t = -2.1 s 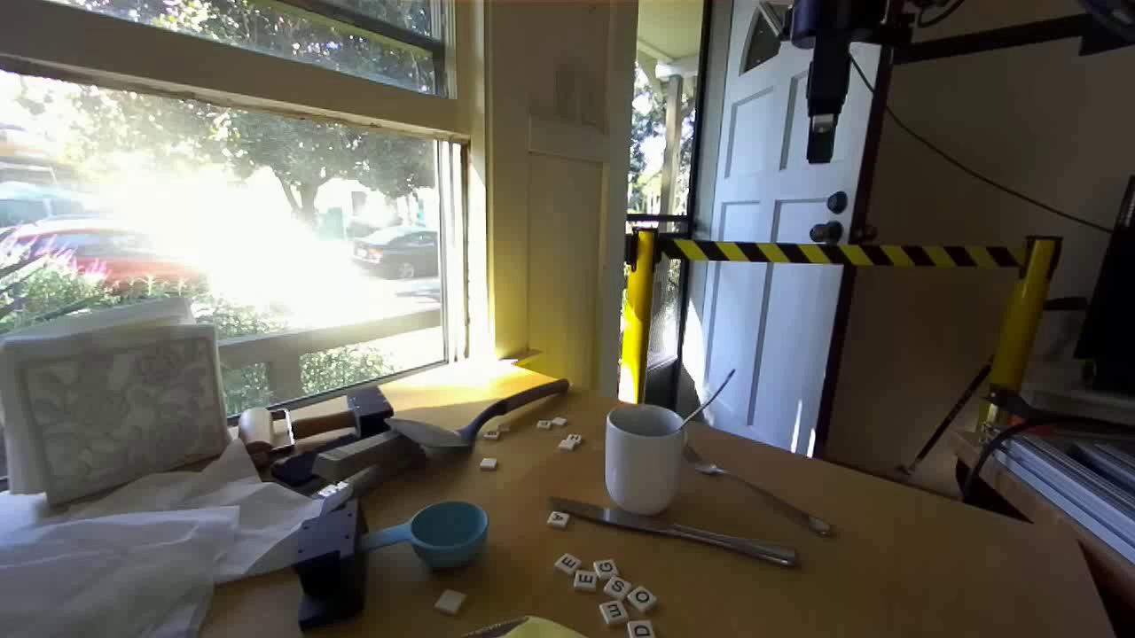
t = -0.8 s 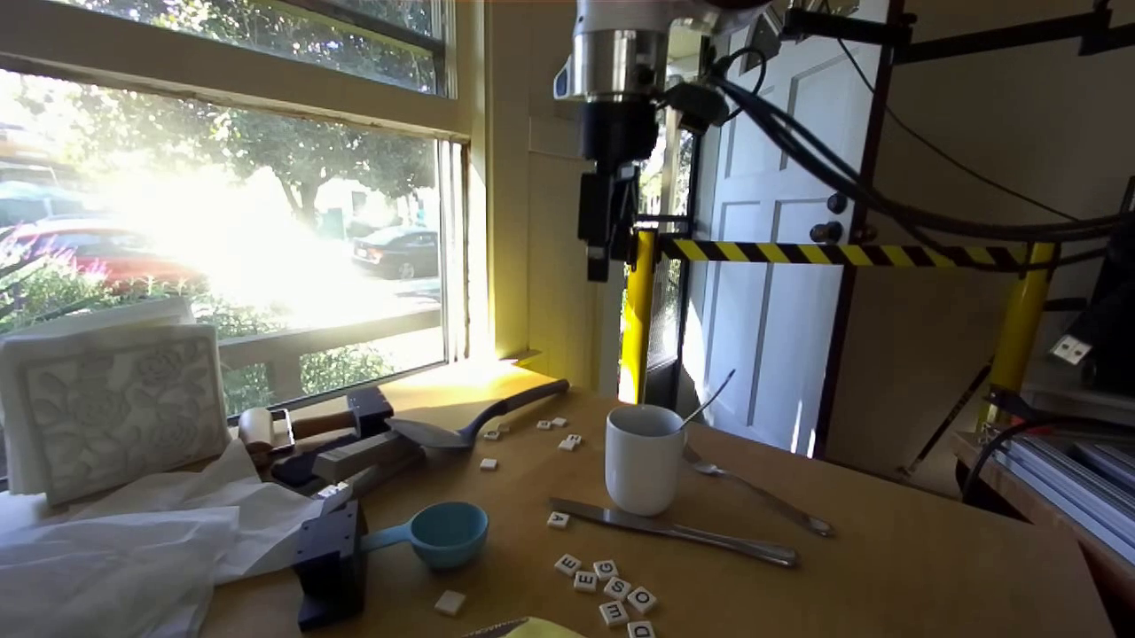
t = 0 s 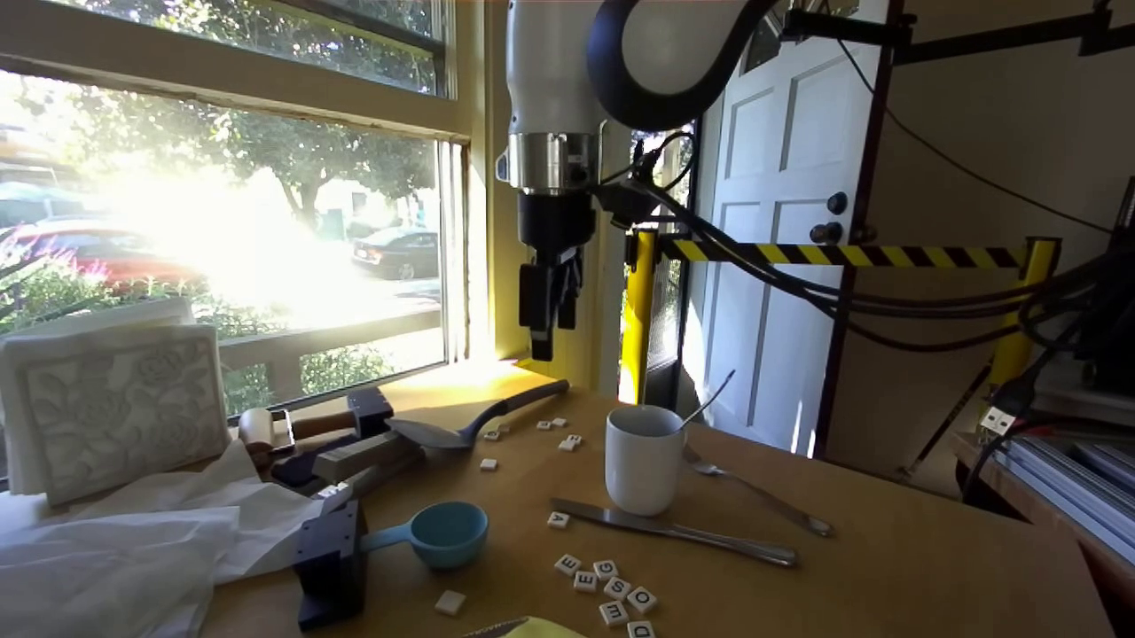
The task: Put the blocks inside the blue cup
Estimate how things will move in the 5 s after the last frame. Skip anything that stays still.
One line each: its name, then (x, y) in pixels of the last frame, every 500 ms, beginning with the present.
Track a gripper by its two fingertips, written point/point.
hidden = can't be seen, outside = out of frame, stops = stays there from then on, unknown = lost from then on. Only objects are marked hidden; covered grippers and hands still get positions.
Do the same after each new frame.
white letter tile: (488, 463) (488, 463) (488, 463) (488, 463) (488, 463) (488, 463) (488, 463) (488, 463) (491, 465) (478, 466) (463, 480)
gripper: (566, 329)/(543, 358) (577, 346)/(547, 370) (540, 387)/(508, 412) (510, 418)/(482, 449) (505, 423)/(478, 455) (507, 431)/(480, 464) (498, 443)/(480, 469) (490, 448)/(475, 472) (483, 461)/(478, 470) (482, 465)/(478, 473) (441, 472)/(442, 480)

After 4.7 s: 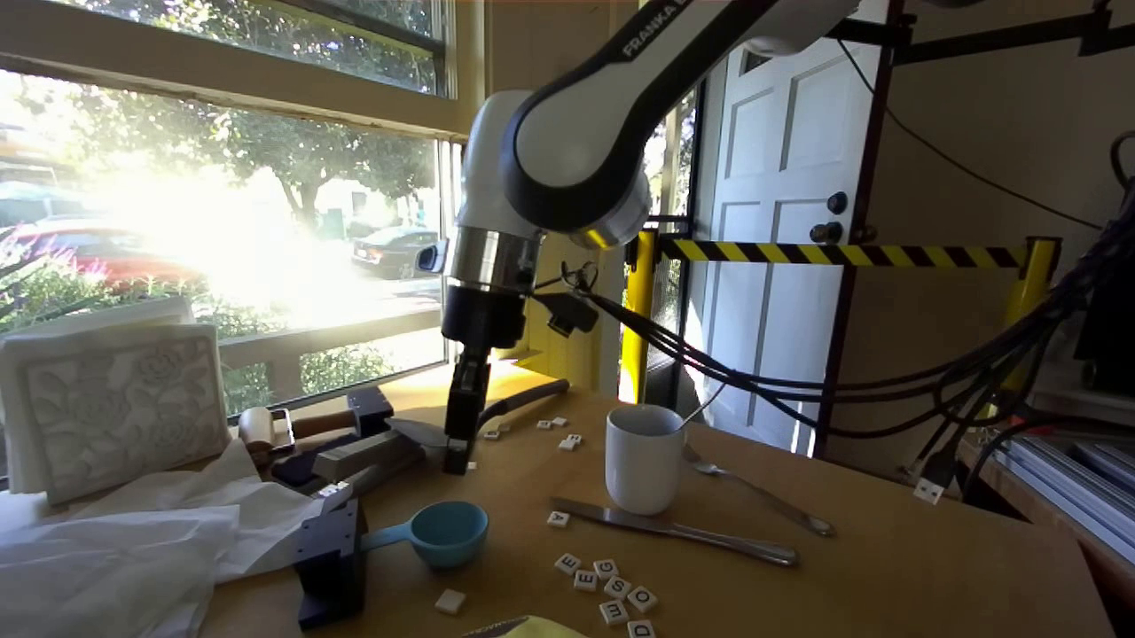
white letter tile: (466, 466) (459, 491) (452, 517) (445, 541) (445, 541) (445, 541) (445, 541) (445, 541) (445, 541) (445, 541) hidden
gripper: (458, 466)/(456, 473) (449, 484)/(451, 491) (450, 516)/(452, 526) (425, 479)/(432, 507) (416, 474)/(463, 507) (432, 478)/(489, 511) (413, 485)/(495, 513) (407, 516)/(498, 539) (394, 558)/(487, 582) (408, 584)/(491, 604) (426, 596)/(461, 604)

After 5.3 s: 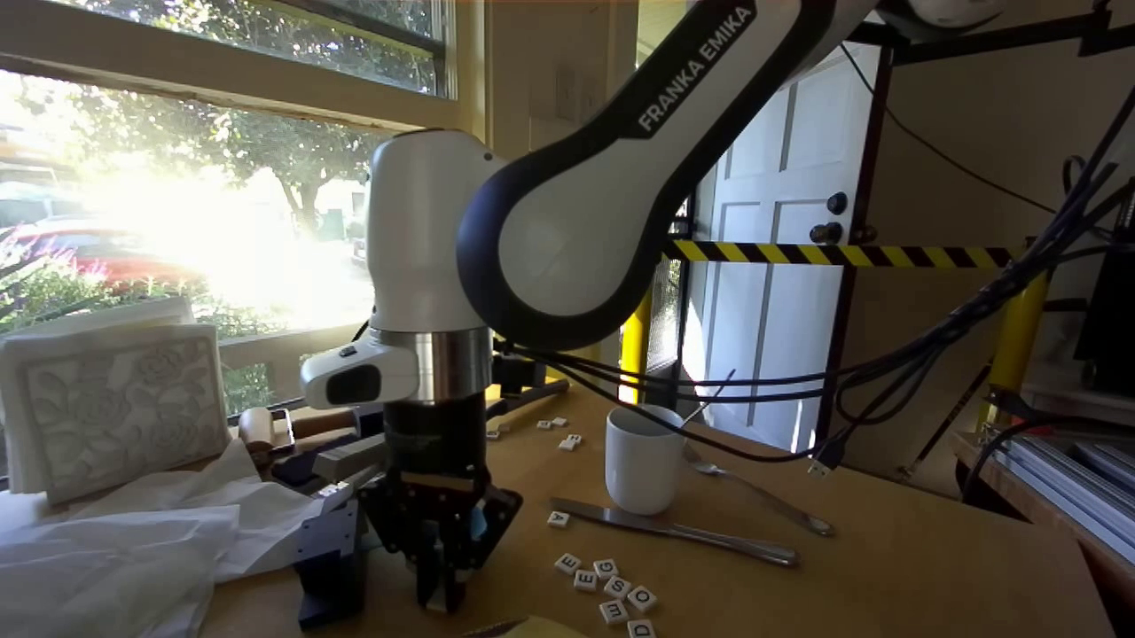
white letter tile: (440, 601) (410, 538) (461, 496) (483, 515) (500, 543) (509, 558) stops
gripper: (432, 597)/(454, 602) (401, 539)/(423, 545) (459, 488)/(477, 493) (464, 500)/(498, 510) (436, 484)/(502, 508) (468, 471)/(519, 499) (498, 471)/(541, 502) (512, 377)/(535, 412) (517, 366)/(533, 401) (555, 347)/(545, 374) (574, 386)/(553, 411)

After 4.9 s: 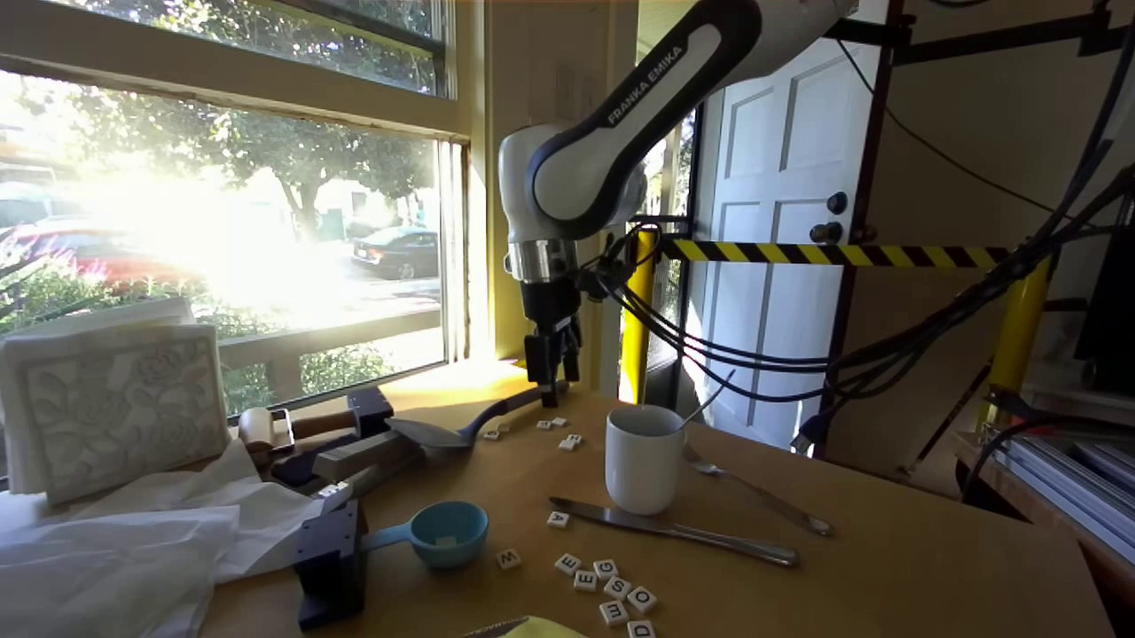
white letter tile: (559, 422) (559, 422) (559, 422) (559, 422) (559, 422) (559, 418) (539, 395) hidden hidden (450, 495) (445, 525)
gripper: (573, 382)/(553, 407) (579, 393)/(557, 417) (576, 400)/(554, 424) (572, 414)/(555, 434) (568, 415)/(557, 429) (564, 419)/(559, 425) (540, 395)/(535, 400) (492, 386)/(493, 392) (468, 444)/(475, 454) (442, 489)/(450, 501) (425, 500)/(442, 526)

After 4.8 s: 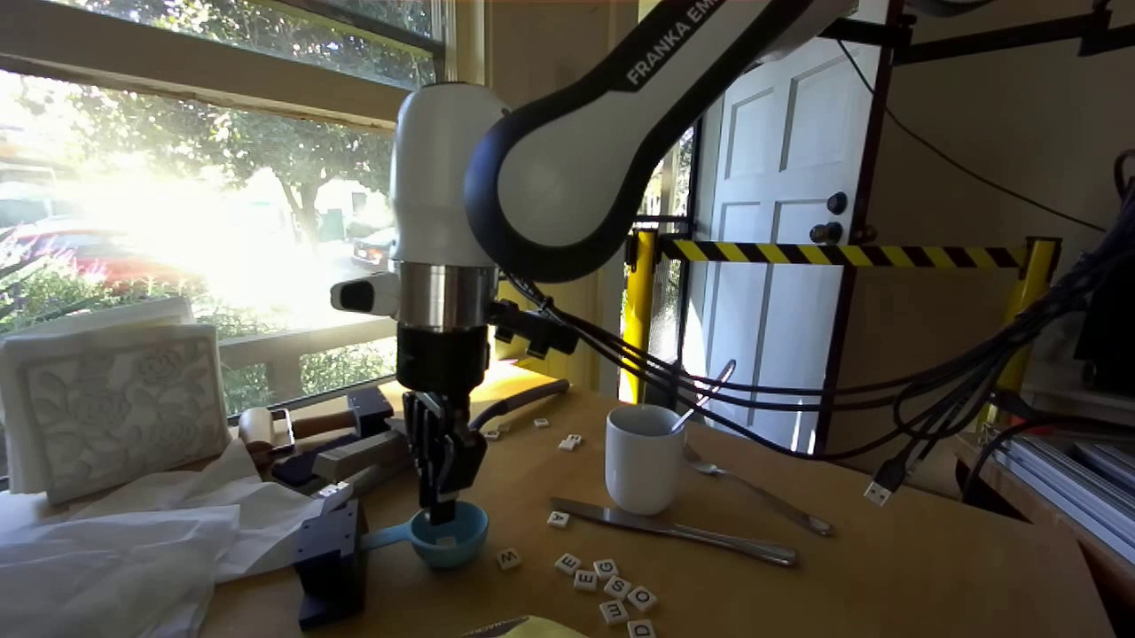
white letter tile: (440, 517) (453, 536) stops
gripper: (432, 505)/(442, 520) (419, 472)/(442, 511) (482, 389)/(481, 422) (526, 409)/(517, 431) (522, 416)/(516, 428) (515, 414)/(507, 429) (506, 415)/(500, 427) (505, 415)/(499, 428) (503, 416)/(497, 428) stops

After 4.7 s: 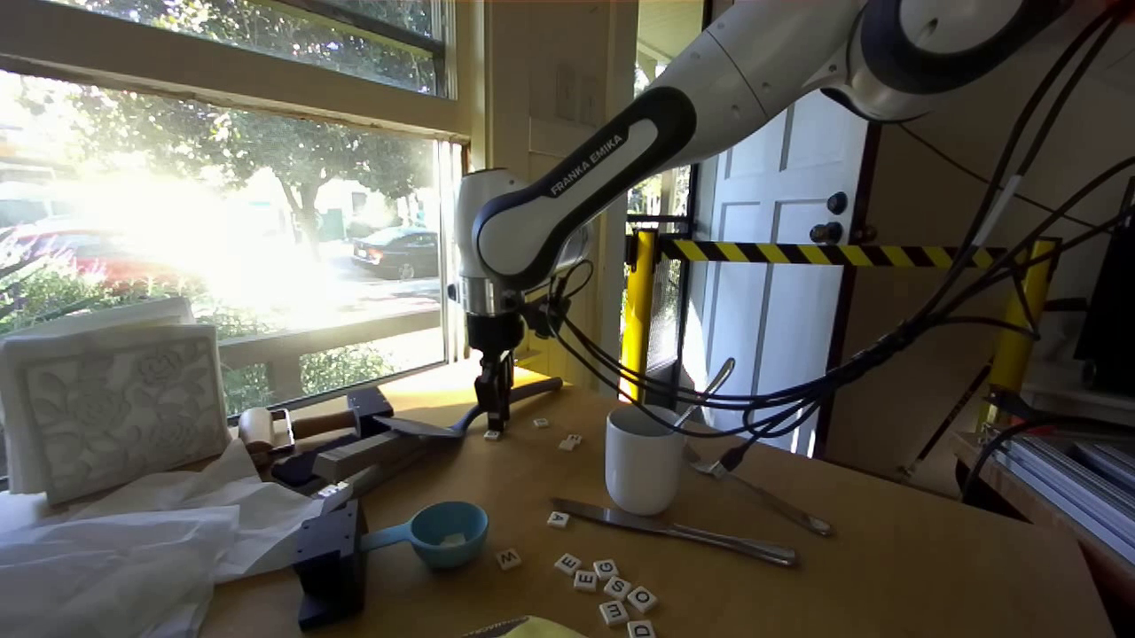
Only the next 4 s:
white letter tile: hidden hidden hidden (451, 460) (457, 499) (450, 534) (446, 536) stops
gripper: (504, 420)/(498, 432) (499, 420)/(496, 427) (462, 400)/(462, 407) (448, 458)/(456, 466) (452, 496)/(465, 504) (439, 503)/(473, 520) (423, 485)/(487, 515) (433, 429)/(477, 461) (501, 329)/(517, 353)

